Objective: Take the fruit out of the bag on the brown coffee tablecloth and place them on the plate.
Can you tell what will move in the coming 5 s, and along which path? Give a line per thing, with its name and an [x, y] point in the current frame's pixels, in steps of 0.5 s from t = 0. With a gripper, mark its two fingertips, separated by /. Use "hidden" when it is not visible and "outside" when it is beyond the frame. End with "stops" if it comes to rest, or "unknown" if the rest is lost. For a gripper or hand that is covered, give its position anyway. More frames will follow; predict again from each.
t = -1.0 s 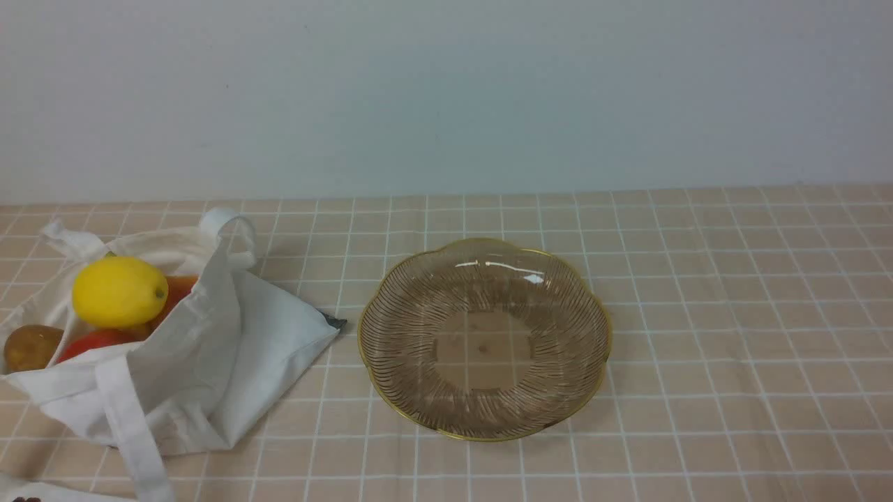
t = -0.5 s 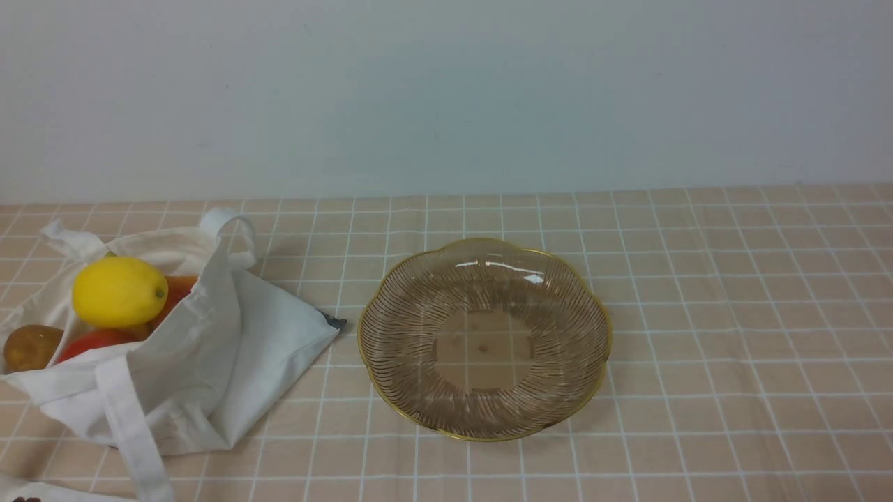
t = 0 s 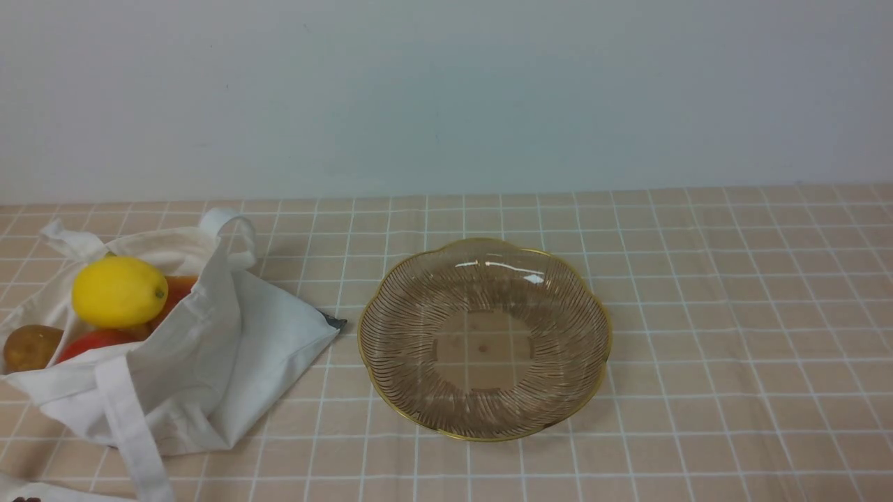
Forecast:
yellow lemon: [119, 291] [119, 291] [119, 291] [119, 291] [119, 291] [116, 296] [110, 298] [113, 298] [113, 300] [103, 300] [113, 208]
robot's left gripper: outside [12, 439]/[12, 439] outside [46, 269]/[47, 269] [83, 250]/[116, 248] [78, 272]/[157, 277] [111, 291]/[121, 292] [63, 274]/[63, 274] [65, 302]/[121, 272] [77, 323]/[142, 287] [56, 228]/[124, 201]

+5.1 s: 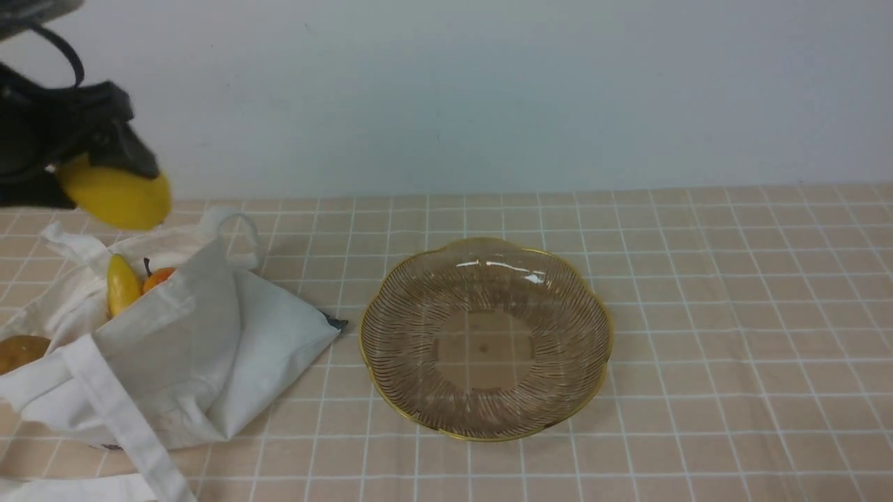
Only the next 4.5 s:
yellow lemon: [114, 190] [410, 246] [479, 350] [493, 344] [493, 351] [483, 343] [487, 343] stops
robot's left gripper: [86, 192]/[154, 167] [450, 284]/[506, 295] [433, 326]/[497, 342] [412, 205]/[414, 205] [240, 226]/[240, 226] [134, 287]/[134, 287] [31, 419]/[31, 419] outside stops

